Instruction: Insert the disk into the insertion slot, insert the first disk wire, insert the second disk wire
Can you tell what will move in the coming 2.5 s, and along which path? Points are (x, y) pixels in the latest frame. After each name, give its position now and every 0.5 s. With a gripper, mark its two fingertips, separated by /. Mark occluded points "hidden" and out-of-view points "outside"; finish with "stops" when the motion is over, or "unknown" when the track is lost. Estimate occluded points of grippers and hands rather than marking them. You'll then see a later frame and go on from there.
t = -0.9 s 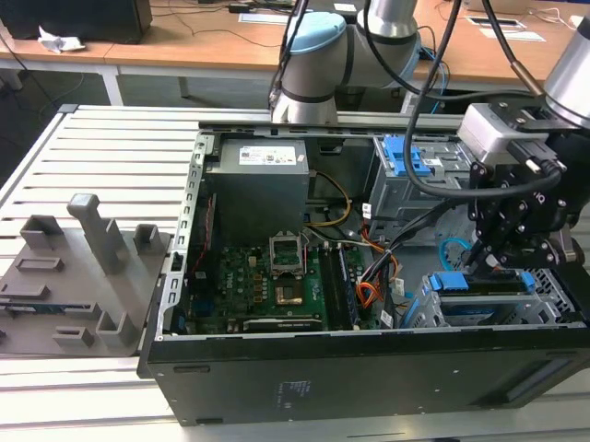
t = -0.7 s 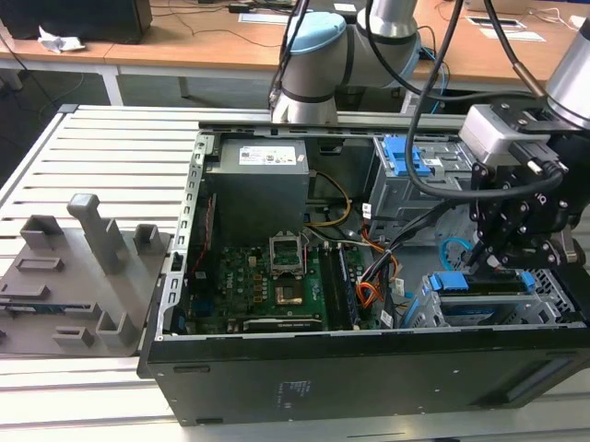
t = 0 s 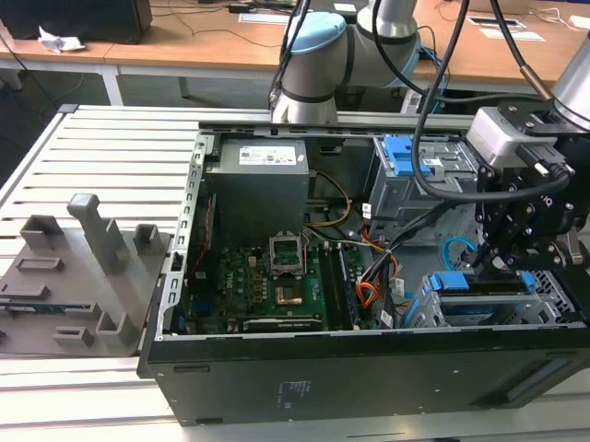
gripper: (482, 264)/(486, 269) (481, 268)/(485, 272) (481, 271)/(484, 275) (478, 268)/(485, 279) (486, 255)/(493, 266) (499, 239)/(499, 240)

